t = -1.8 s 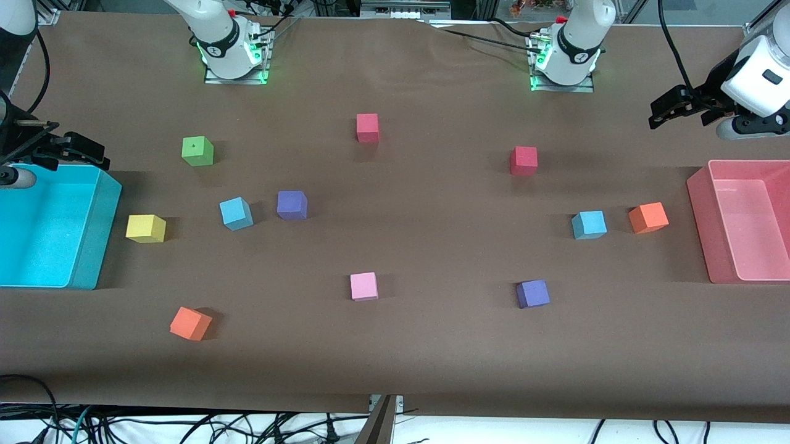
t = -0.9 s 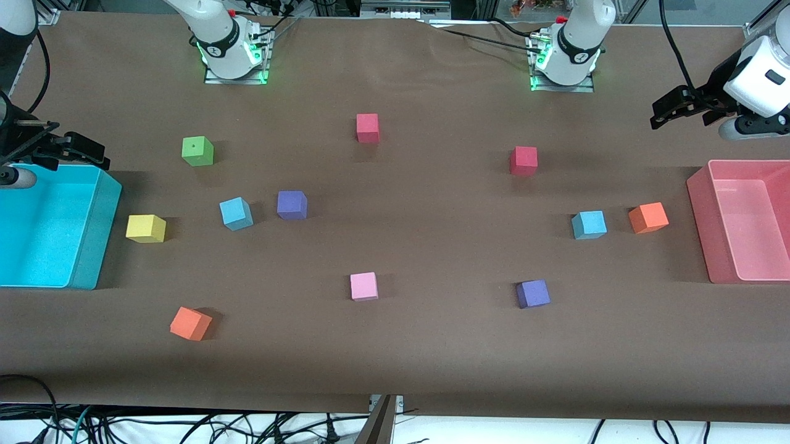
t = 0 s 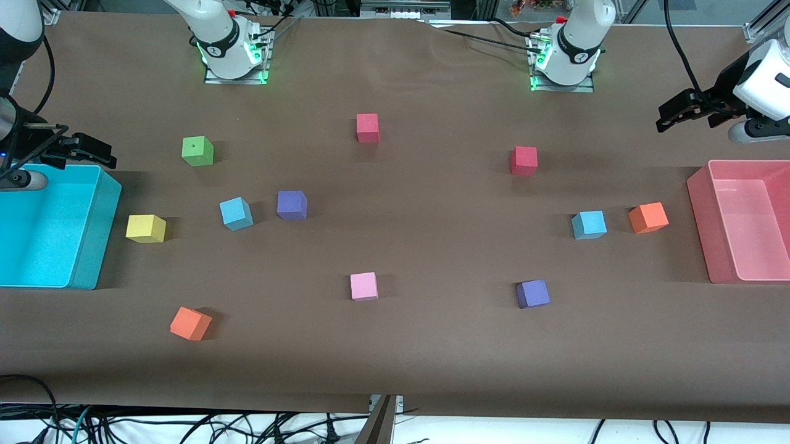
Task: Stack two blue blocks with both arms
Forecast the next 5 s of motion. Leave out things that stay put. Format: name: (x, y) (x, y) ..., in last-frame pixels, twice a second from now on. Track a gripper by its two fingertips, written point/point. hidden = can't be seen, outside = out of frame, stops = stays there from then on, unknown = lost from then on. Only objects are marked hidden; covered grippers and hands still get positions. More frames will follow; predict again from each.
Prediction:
light blue block: (236, 213) (236, 213) (236, 213) (236, 213) (237, 214) (252, 212) (279, 207) (316, 210) (361, 219) stops
robot's left gripper: (660, 127)/(708, 122) (660, 127)/(708, 123) (660, 128)/(708, 123) (660, 127)/(708, 123) (658, 128)/(706, 123) (657, 128)/(705, 123) (657, 129)/(705, 125) (657, 132)/(705, 127) (655, 138)/(702, 133) (643, 160)/(687, 155) (609, 198)/(646, 194)
robot's right gripper: (67, 165)/(113, 164) (97, 166)/(142, 161) (168, 190)/(208, 181) (209, 205)/(241, 196) (221, 215)/(251, 206) (226, 219)/(244, 212) (235, 204)/(257, 199) (331, 209)/(351, 209) (351, 218)/(370, 218) (346, 218)/(379, 216) (312, 202)/(348, 194)

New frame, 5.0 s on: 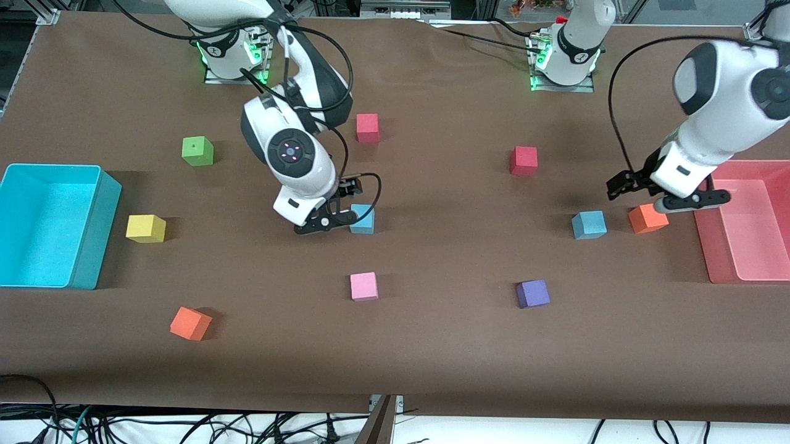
light blue block: (589, 224) (589, 224) (589, 224) (593, 221) (568, 208) (492, 183) hidden hidden hidden hidden hidden
robot's left gripper: (610, 197)/(648, 192) (590, 219)/(623, 215) (576, 229)/(606, 224) (579, 227)/(598, 224) (569, 205)/(591, 202) (463, 180)/(486, 174) (383, 190)/(405, 185) (360, 201)/(382, 201) (355, 204)/(376, 204) stops
robot's right gripper: (312, 203)/(349, 195) (315, 202)/(345, 185) (323, 208)/(344, 183) (326, 214)/(341, 185) (327, 221)/(342, 194) (333, 224)/(348, 196) stops

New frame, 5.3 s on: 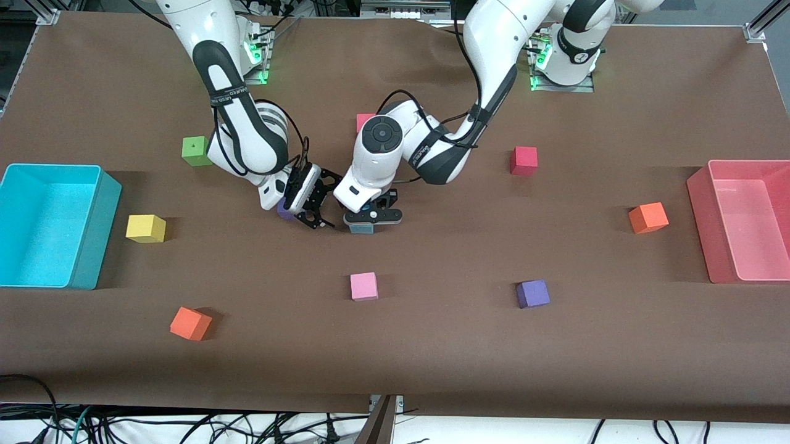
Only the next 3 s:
robot's left gripper: (352, 209)/(373, 209) (347, 209)/(380, 208) (357, 226)/(392, 222) (495, 220)/(532, 208) (632, 166)/(678, 158) (639, 156)/(685, 149) (640, 151)/(687, 144)
robot's right gripper: (334, 225)/(350, 196) (334, 224)/(350, 196) (333, 225)/(349, 196) (323, 217)/(335, 187) (275, 192)/(280, 160) (209, 174)/(227, 145) (142, 173)/(183, 157)

